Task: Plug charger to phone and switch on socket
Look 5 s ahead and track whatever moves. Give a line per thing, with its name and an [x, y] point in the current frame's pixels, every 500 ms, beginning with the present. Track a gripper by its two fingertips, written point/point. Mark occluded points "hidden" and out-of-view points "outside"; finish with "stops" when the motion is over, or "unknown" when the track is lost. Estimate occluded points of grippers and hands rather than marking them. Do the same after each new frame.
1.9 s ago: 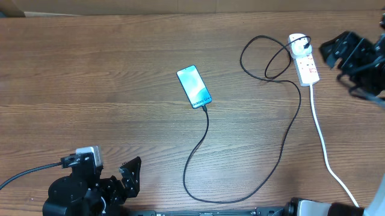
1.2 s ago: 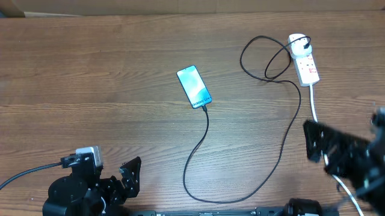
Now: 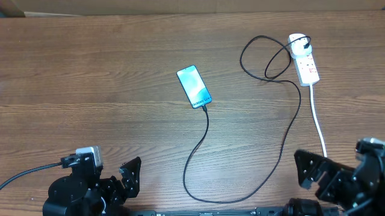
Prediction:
robot's left gripper: [104, 165]/[138, 161] [104, 166]/[138, 162] [104, 166]/[137, 162] [104, 166]/[137, 162] [104, 166]/[137, 162] [104, 166]/[137, 162] [104, 166]/[137, 162] [104, 166]/[137, 162] [104, 168]/[137, 164] [105, 134]/[141, 138] [106, 119]/[142, 126]
robot's right gripper: [298, 153]/[332, 163] [285, 134]/[319, 131] [282, 125]/[315, 122] [277, 120]/[311, 114] [275, 119]/[308, 115] [272, 123]/[305, 119] stops

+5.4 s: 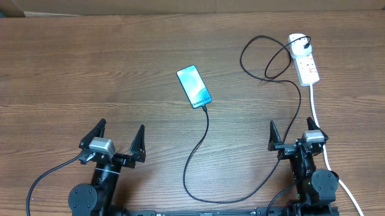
robot's left gripper: [106, 120]/[140, 126] [109, 119]/[142, 124] [100, 126]/[132, 124] [97, 129]/[130, 126] stops

